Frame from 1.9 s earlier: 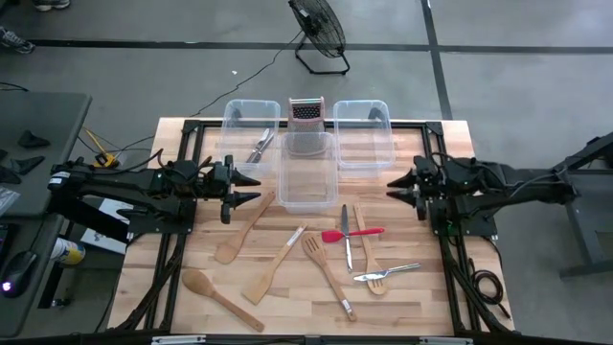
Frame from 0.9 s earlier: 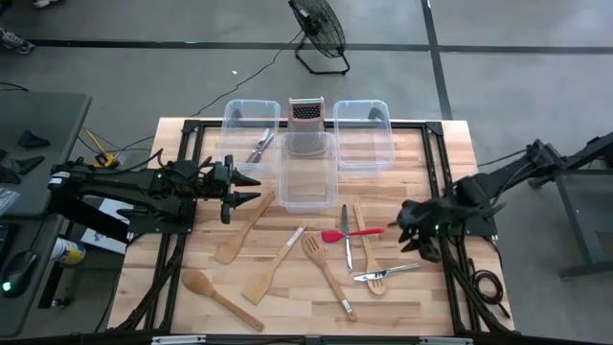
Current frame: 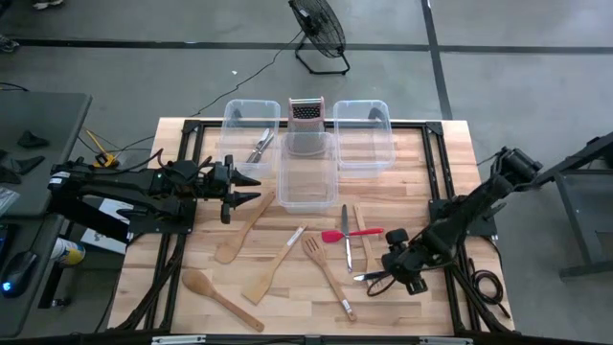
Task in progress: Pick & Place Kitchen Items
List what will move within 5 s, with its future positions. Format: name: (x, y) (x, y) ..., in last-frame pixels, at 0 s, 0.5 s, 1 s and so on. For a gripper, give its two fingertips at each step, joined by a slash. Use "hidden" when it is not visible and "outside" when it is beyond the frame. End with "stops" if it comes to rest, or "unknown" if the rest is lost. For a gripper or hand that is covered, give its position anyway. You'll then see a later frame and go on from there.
silver table knife: (387, 272) (387, 272) (387, 272) (387, 271) (385, 266) (375, 246) (352, 207) (347, 174) (328, 159) (307, 149) (304, 148)
robot's left gripper: (261, 185)/(261, 195) (261, 185)/(261, 195) (261, 185)/(261, 195) (261, 185)/(261, 195) (261, 185)/(261, 195) (261, 184)/(261, 195) (261, 185)/(261, 195) (261, 184)/(261, 195) (260, 166)/(262, 175) (287, 163)/(290, 173) (309, 162)/(313, 176)
robot's right gripper: (397, 279)/(392, 266) (390, 279)/(387, 267) (388, 274)/(386, 267) (388, 271)/(388, 269) (391, 267)/(391, 265) (372, 250)/(371, 248) (350, 213)/(349, 211) (345, 183)/(345, 180) (328, 163)/(328, 161) (302, 153)/(302, 151) (305, 155)/(304, 153)

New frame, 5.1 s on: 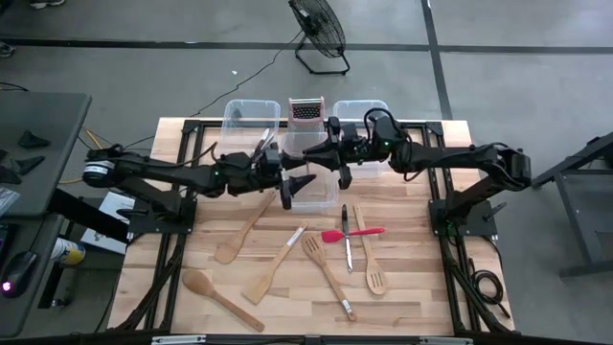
silver table knife: (305, 148) (306, 149) (306, 149) (306, 148) (279, 127) (255, 114) (253, 122) (258, 136) (259, 147) stops
robot's left gripper: (312, 161)/(317, 175) (313, 158)/(317, 169) (315, 164)/(316, 166) (314, 163)/(315, 165) (282, 142)/(284, 144) (254, 123)/(256, 124) (248, 138)/(250, 139) (248, 146)/(250, 147) (246, 143)/(251, 147) (244, 128)/(249, 132) (245, 127)/(250, 132)
robot's right gripper: (305, 156)/(304, 153) (305, 158)/(304, 156) (305, 159)/(304, 157) (307, 162)/(304, 152) (332, 138)/(333, 128) (347, 122)/(349, 113) (350, 117)/(354, 109) (351, 117)/(354, 109) (351, 118)/(354, 110) (351, 118)/(354, 110) (352, 137)/(356, 132)

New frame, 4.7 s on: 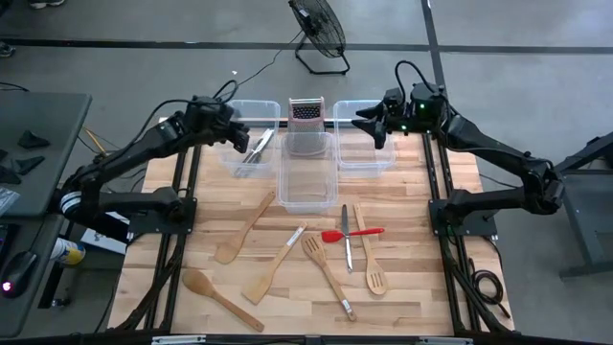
robot's left gripper: (244, 125)/(249, 128) (252, 133)/(256, 138) (253, 142)/(256, 148) (251, 146)/(254, 152) (253, 155)/(254, 162) (250, 162)/(251, 169) (242, 162)/(243, 169) stops
robot's right gripper: (351, 121)/(355, 114) (354, 153)/(358, 148) (355, 191)/(360, 186) (355, 219)/(364, 216) (345, 242)/(355, 242) (343, 246)/(353, 245) (343, 243)/(350, 242) stops

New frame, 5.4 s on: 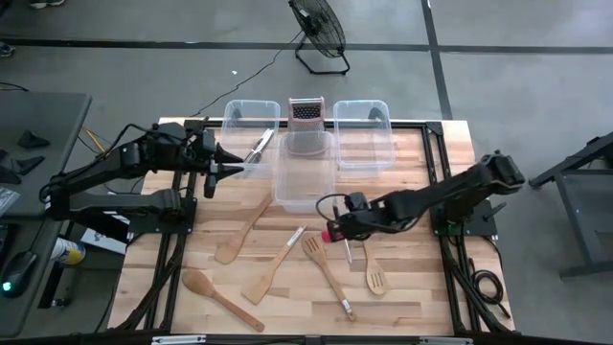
silver table knife: (342, 229) (351, 218) (353, 224) (356, 224) (358, 206) (350, 182) (333, 151) (325, 137) (318, 140) (312, 144) (301, 148)
robot's left gripper: (243, 161)/(243, 169) (248, 159)/(249, 166) (248, 157)/(249, 164) (248, 157)/(249, 165) (248, 157)/(249, 165) (256, 159)/(256, 166) (273, 160)/(270, 173) (298, 162)/(294, 175) (309, 162)/(308, 176) stops
robot's right gripper: (339, 229)/(340, 229) (348, 217)/(349, 216) (350, 225)/(351, 224) (355, 227)/(357, 227) (361, 216)/(362, 215) (346, 186)/(347, 185) (328, 153)/(329, 152) (318, 143)/(319, 141) (304, 150)/(305, 149) (310, 152)/(310, 151) (300, 153)/(300, 151)

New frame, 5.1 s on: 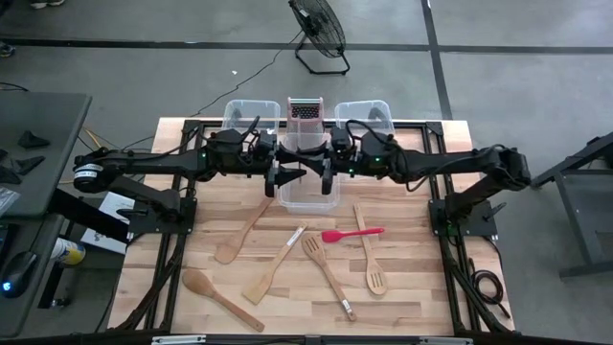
silver table knife: (299, 149) (299, 149) (299, 149) (286, 136) (266, 124) (251, 121) (253, 130) (256, 147) stops
robot's left gripper: (306, 159)/(307, 172) (306, 163)/(307, 169) (306, 167)/(306, 169) (300, 154)/(300, 156) (262, 133)/(264, 133) (249, 139)/(251, 140) (246, 146)/(248, 147) (244, 146)/(247, 149) (243, 127)/(246, 129) (234, 121)/(238, 124) (244, 141)/(248, 145)
robot's right gripper: (297, 155)/(297, 153) (296, 156)/(297, 154) (296, 159)/(297, 156) (315, 155)/(317, 146) (341, 142)/(345, 134) (350, 134)/(355, 128) (354, 131)/(361, 125) (355, 130)/(362, 125) (356, 154)/(360, 146) (365, 186)/(365, 176) (364, 217)/(363, 207)

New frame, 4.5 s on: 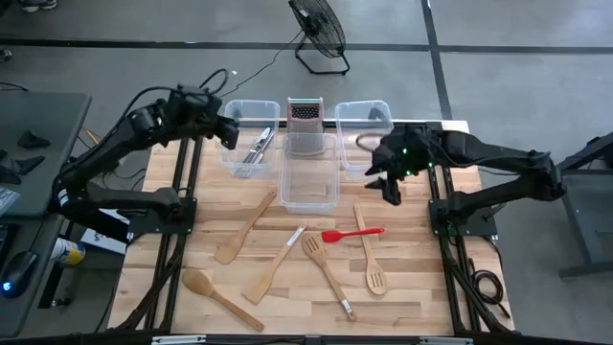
red silicone spatula: (351, 234) (351, 234) (351, 234) (351, 234) (351, 234) (351, 234) (351, 235) (351, 235) (354, 237) (358, 224) (357, 194)
robot's left gripper: (234, 121)/(238, 124) (244, 141)/(248, 145) (246, 153)/(249, 157) (244, 153)/(247, 158) stops
robot's right gripper: (365, 186)/(365, 176) (364, 217)/(363, 207) (361, 238)/(360, 227) (381, 236)/(381, 226) (376, 234)/(375, 223) (374, 236)/(373, 226) (373, 235)/(372, 230) (375, 238)/(375, 235) (384, 253)/(384, 250) (379, 244)/(378, 242) (378, 227)/(377, 224)

